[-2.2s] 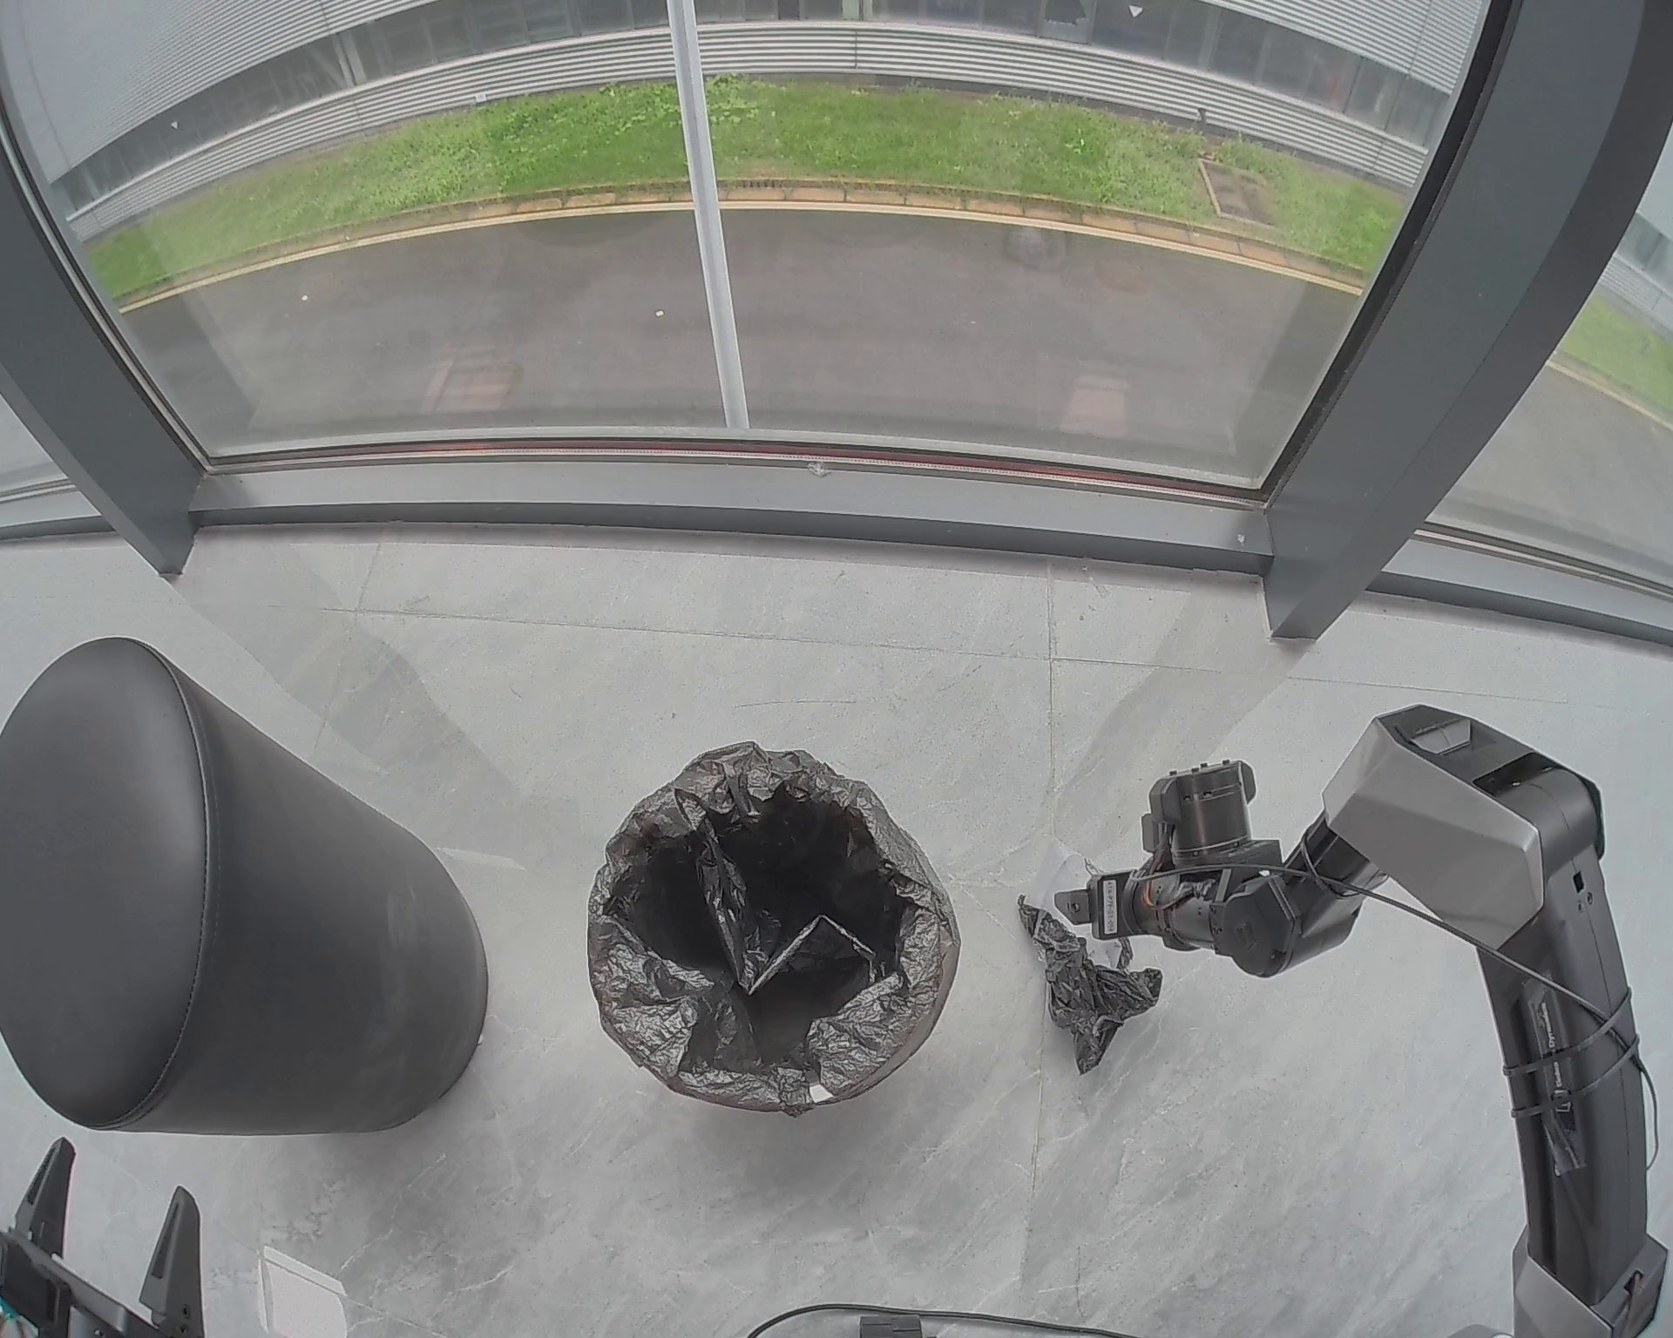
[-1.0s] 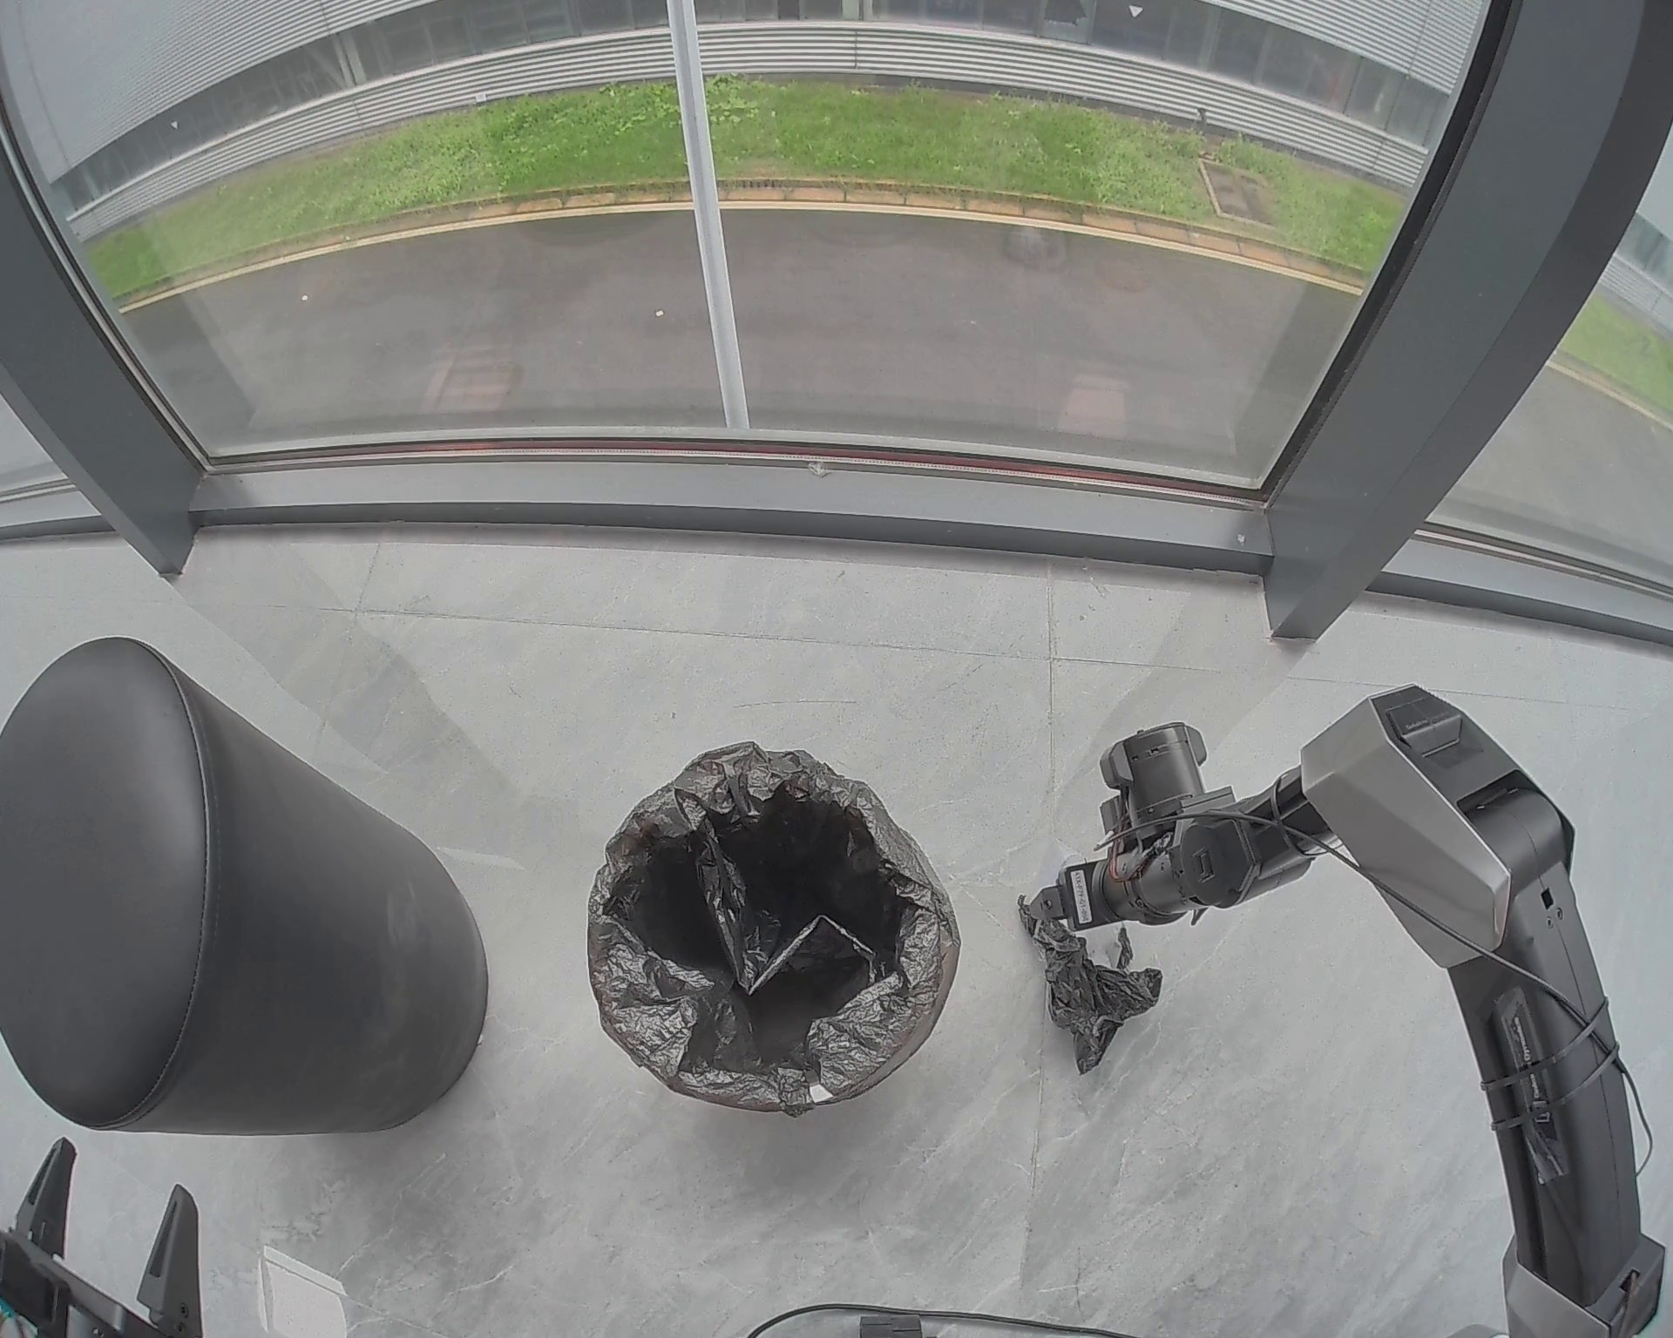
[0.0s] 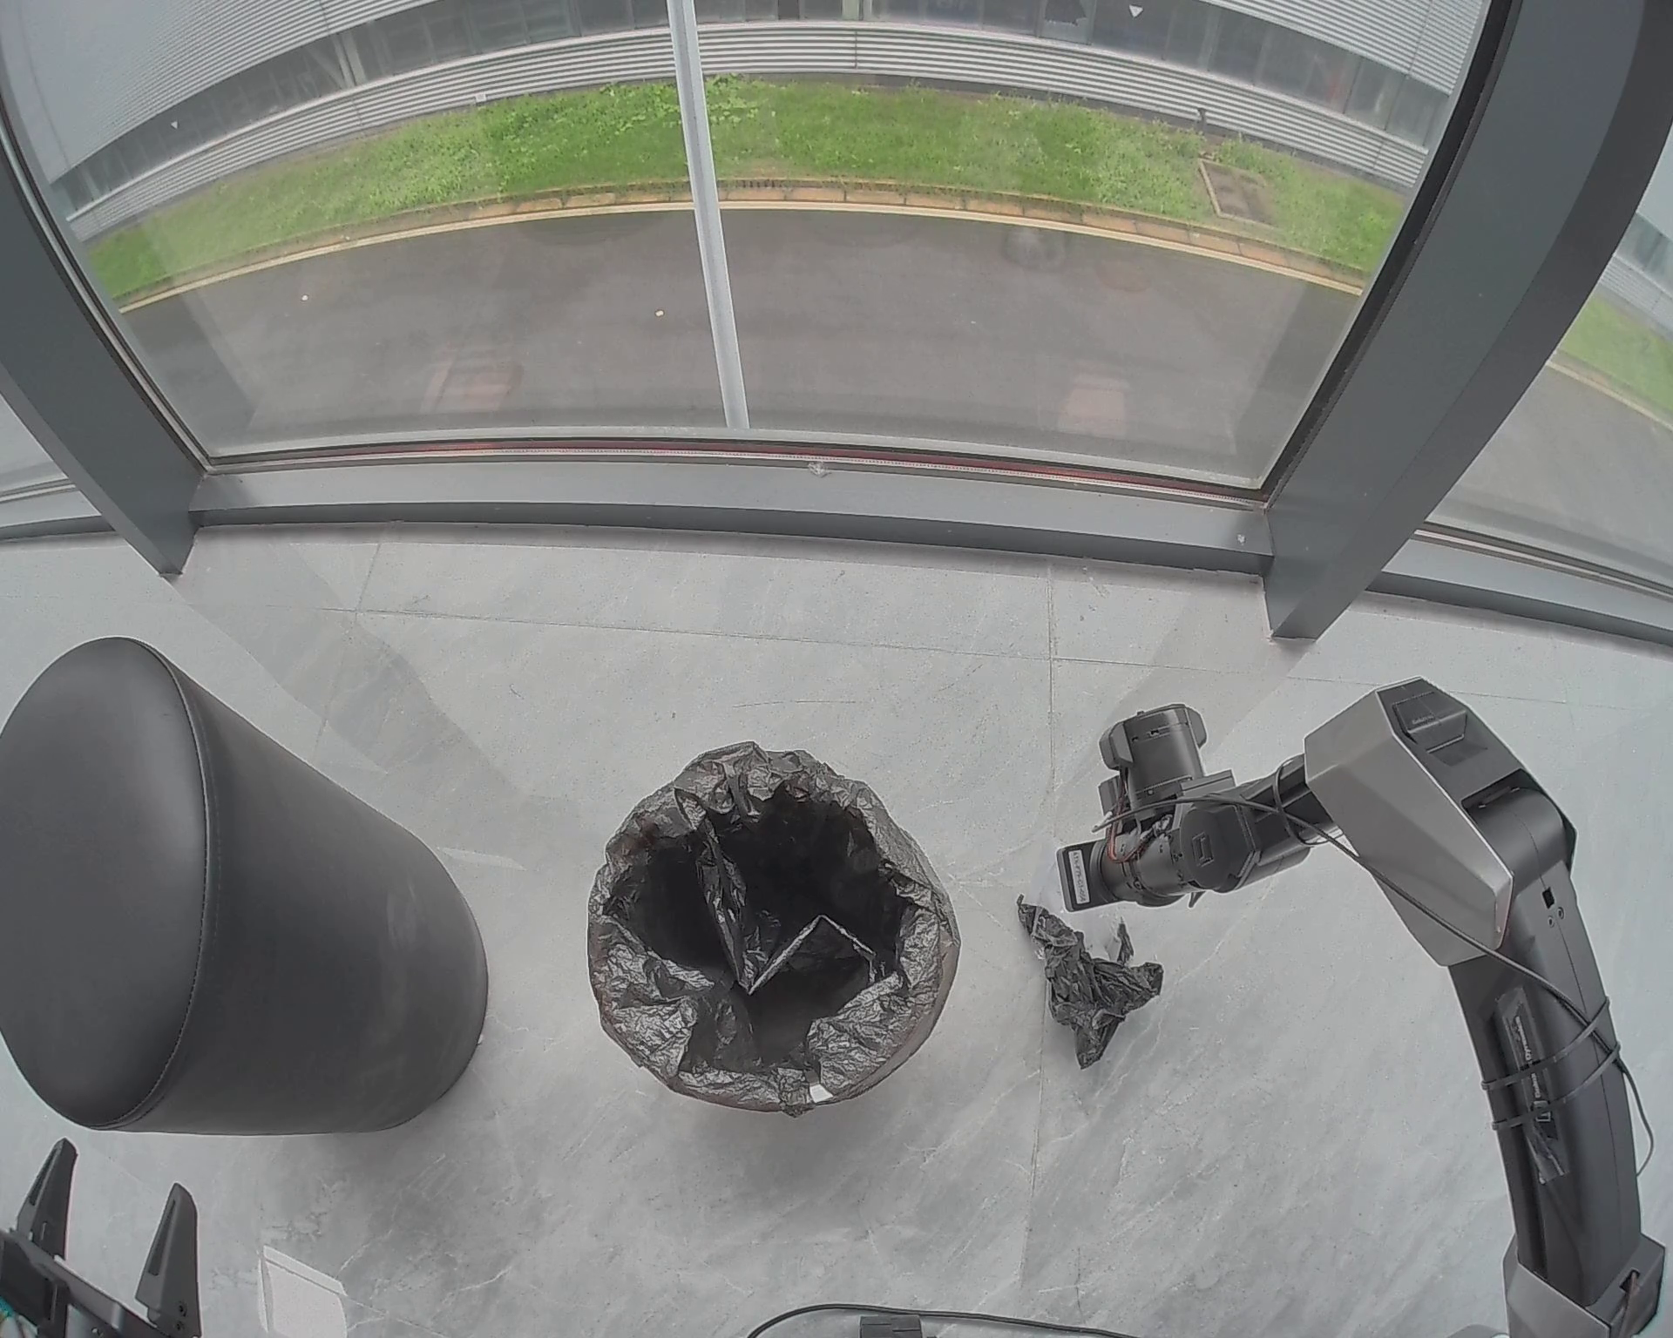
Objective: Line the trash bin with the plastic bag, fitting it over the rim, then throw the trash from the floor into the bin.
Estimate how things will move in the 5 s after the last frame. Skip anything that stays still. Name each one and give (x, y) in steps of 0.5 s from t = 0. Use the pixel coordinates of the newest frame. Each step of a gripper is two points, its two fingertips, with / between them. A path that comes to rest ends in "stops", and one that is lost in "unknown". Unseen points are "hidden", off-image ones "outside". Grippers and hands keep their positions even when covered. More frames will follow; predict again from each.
crumpled black plastic: (1090, 980) (1090, 983) (1090, 983) (1090, 983) (1094, 983) (1099, 982) (1104, 950) (1114, 798) (1063, 616) (912, 599) (792, 753)
white printed wrapper: (1082, 902) (1082, 904) (1082, 904) (1082, 904) (1084, 904) (1085, 903) (1087, 869) (1102, 698) (1049, 469) (891, 415) (758, 564)
left gripper: (63, 1139)/(178, 1184) (63, 1139)/(175, 1181) (63, 1139)/(175, 1181) (63, 1139)/(175, 1181) (63, 1139)/(175, 1181) (63, 1139)/(175, 1181) (63, 1139)/(175, 1181) (65, 1139)/(180, 1183) (74, 1137)/(200, 1199) stops
right gripper: (1067, 894)/(1077, 889) (1064, 873)/(1077, 868) (1025, 868)/(1093, 855) (1030, 917)/(1100, 902) (1049, 922)/(1089, 912) (1064, 925)/(1079, 919) (1069, 894)/(1080, 889) (1085, 736)/(1095, 730) (1039, 542)/(1050, 537) (890, 519)/(903, 514) (765, 678)/(779, 673)

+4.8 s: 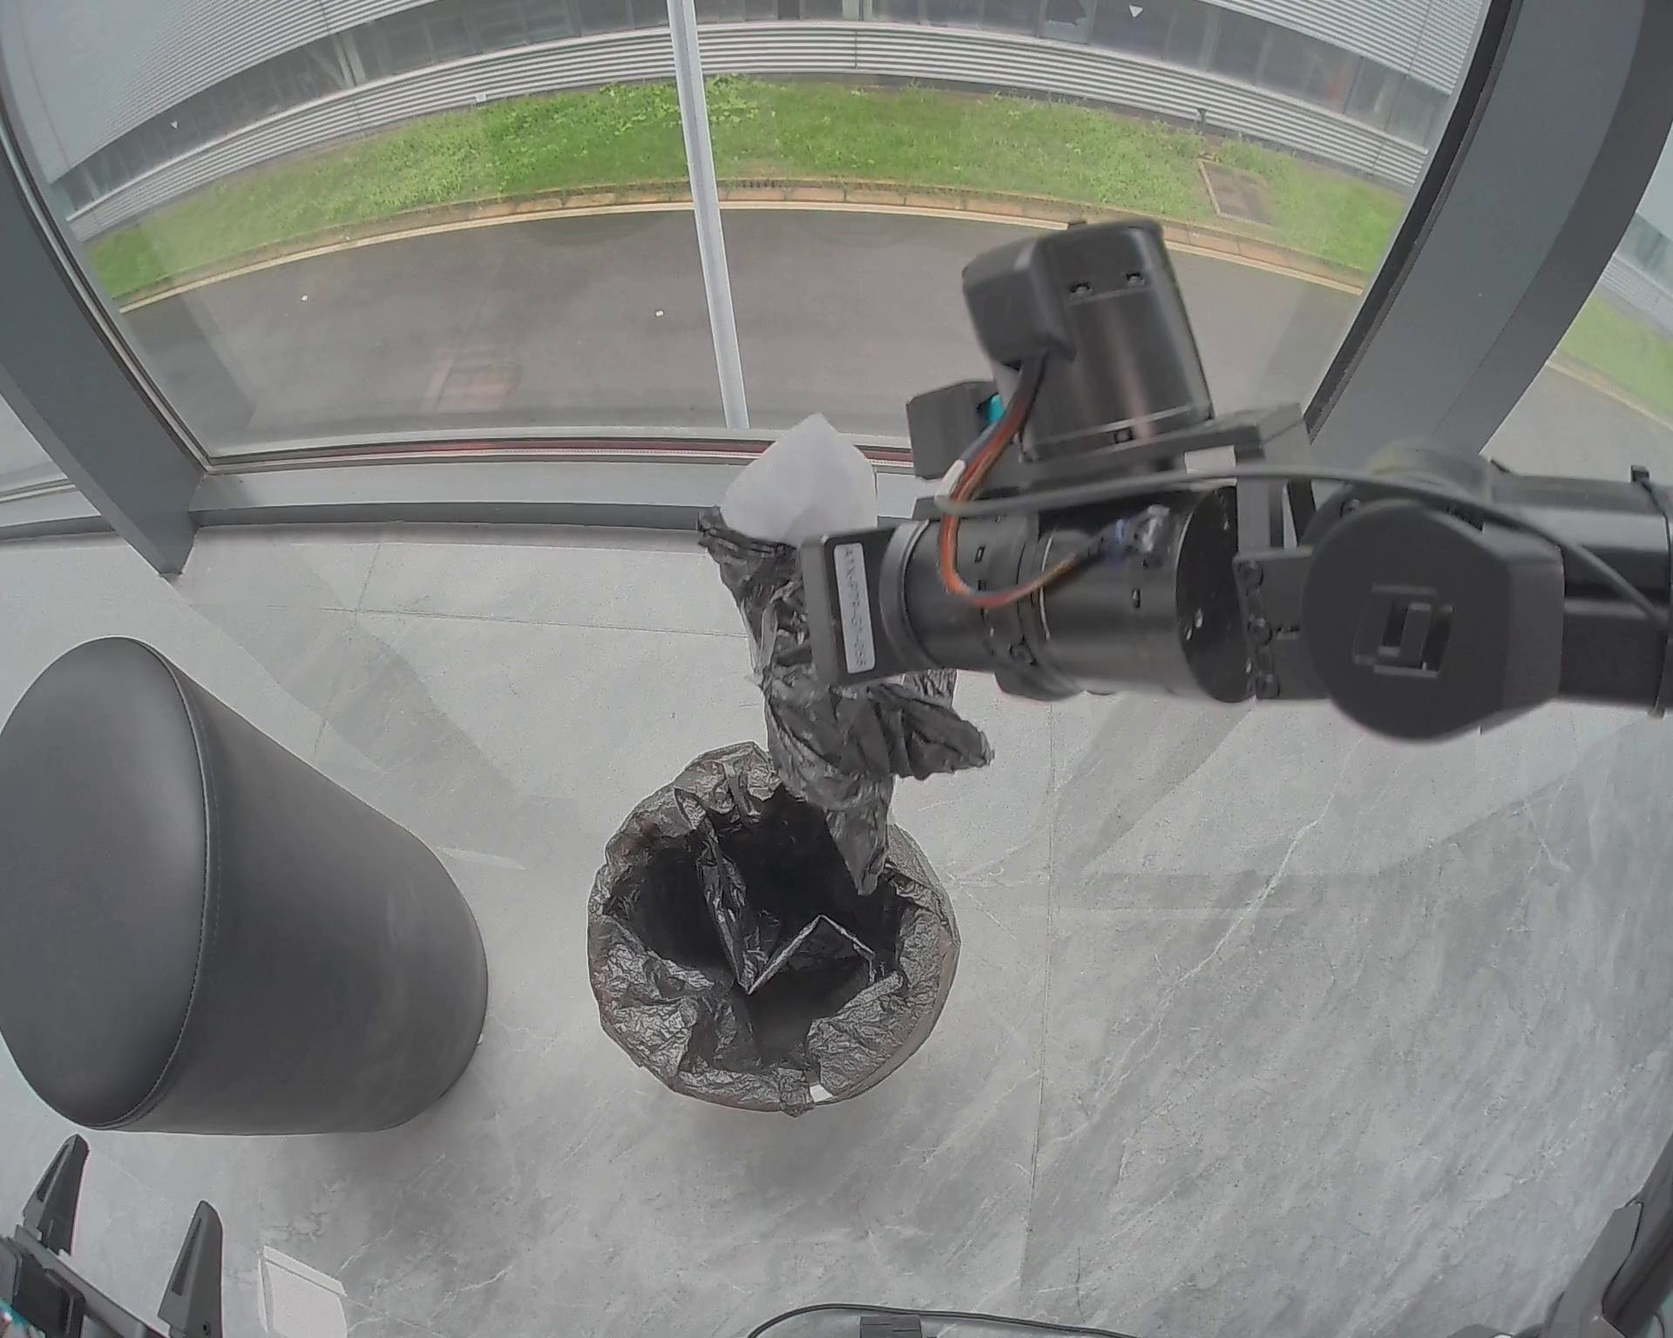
crumpled black plastic: (834, 695) (729, 839) (701, 881) (711, 909) (725, 924) (739, 938) (744, 945) (745, 948) (745, 949) (747, 953) (779, 1027)
white printed wrapper: (800, 497) (695, 666) (661, 734) (677, 787) (700, 883) (722, 979) (727, 1000) (727, 1001) (725, 995) (718, 999) (752, 1078)
trash bin with black liner: (771, 928) (771, 928) (771, 928) (771, 928) (771, 930) (771, 933) (771, 933) (771, 933) (771, 933) (771, 933) (804, 1022)
right gripper: (805, 611)/(818, 606) (706, 779)/(719, 773) (680, 839)/(693, 834) (690, 870)/(703, 865) (657, 888)/(732, 867) (624, 906)/(760, 870) (638, 934)/(768, 885) (693, 960)/(731, 943) (668, 935)/(684, 927) (696, 1001)/(712, 991) (757, 1088)/(772, 1078)

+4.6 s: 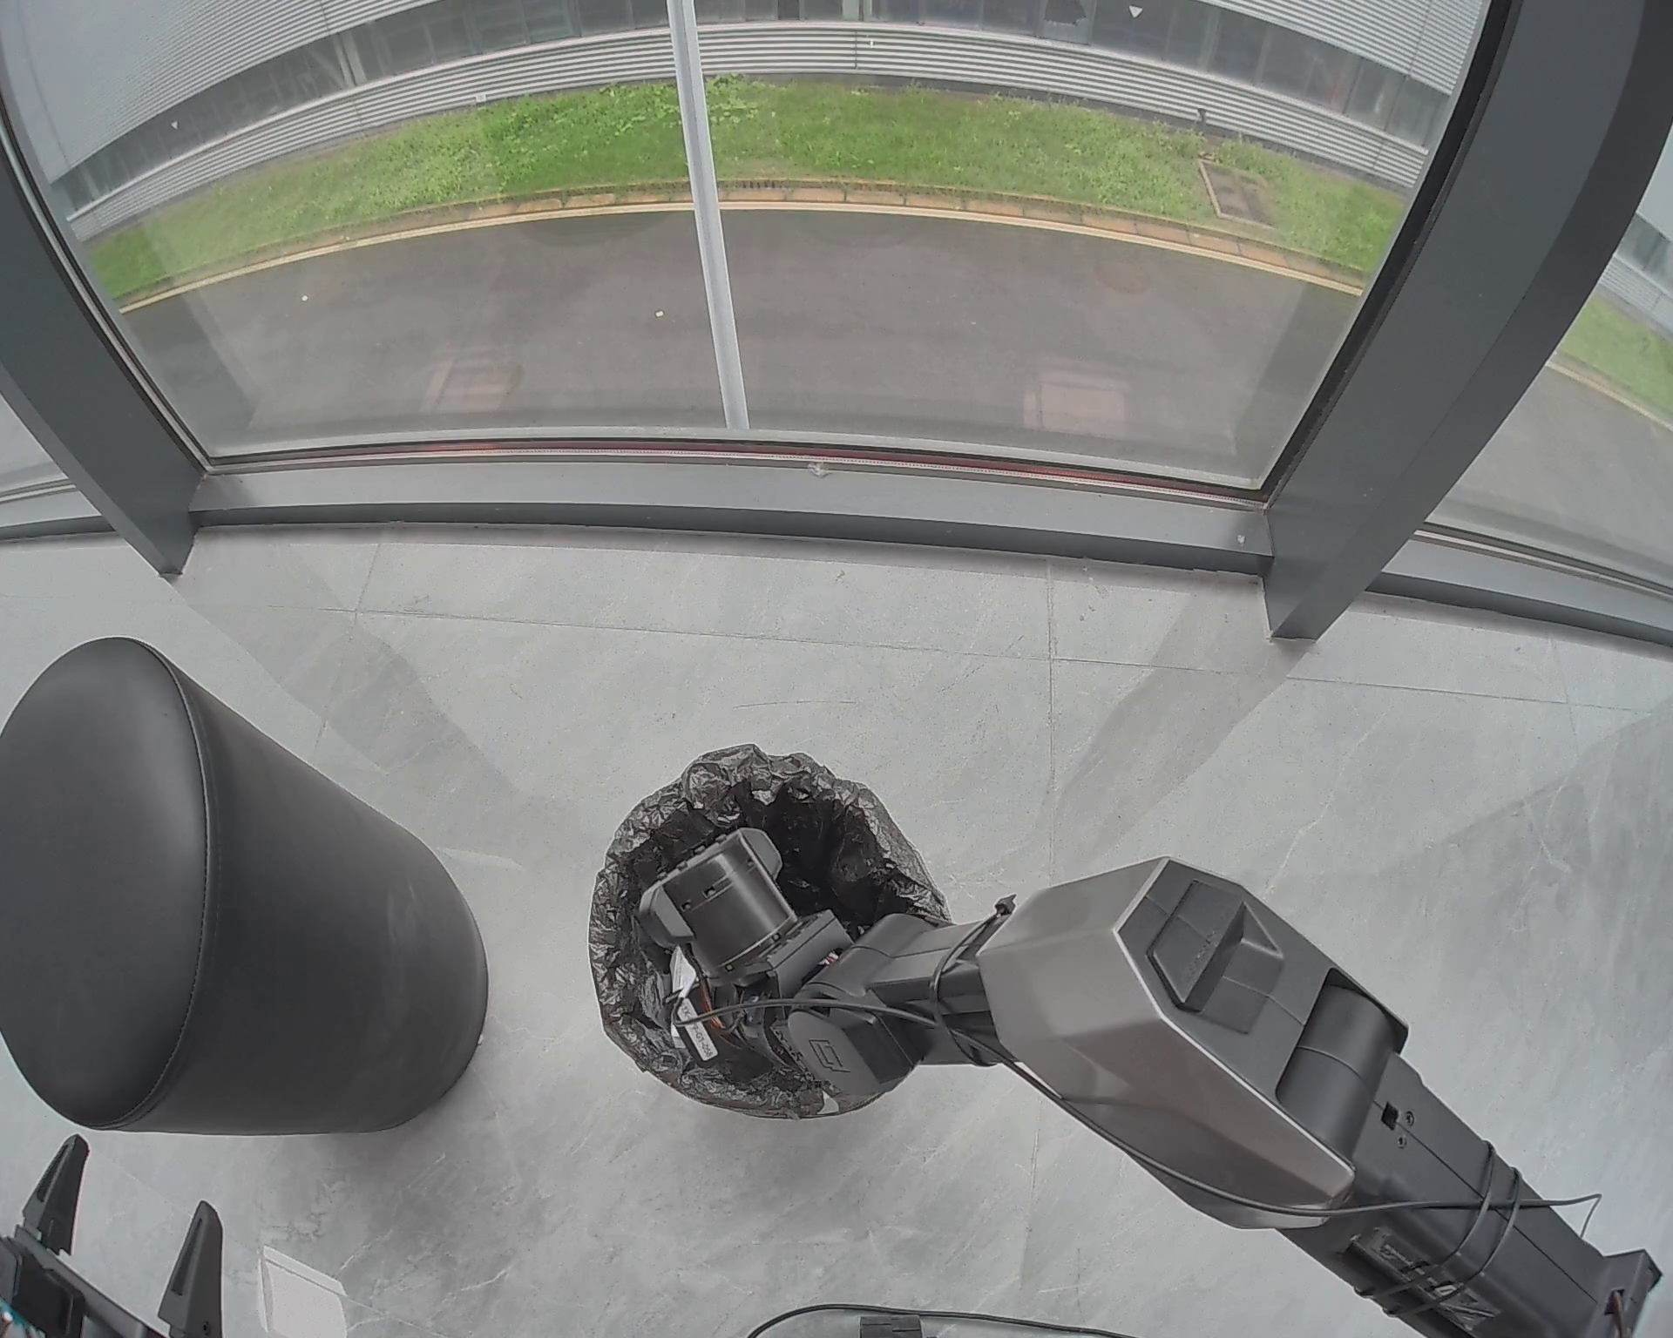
crumpled black plastic: (748, 954) (787, 1045) (826, 1137) (822, 1118) stops
white printed wrapper: (716, 1001) (761, 1098) (805, 1194) (803, 1176) (804, 1165) stops
trash bin with black liner: (771, 933) (812, 1044) (852, 1155) (845, 1136) stops
right gripper: (706, 1019)/(722, 1009) (770, 1105)/(784, 1095) (834, 1192)/(847, 1181) (821, 1175)/(834, 1164) (801, 1156)/(815, 1145) (864, 1064)/(877, 1054) (1049, 961)/(1062, 951) (1276, 881)/(1289, 873) (1506, 755)/(1519, 747) outside outside

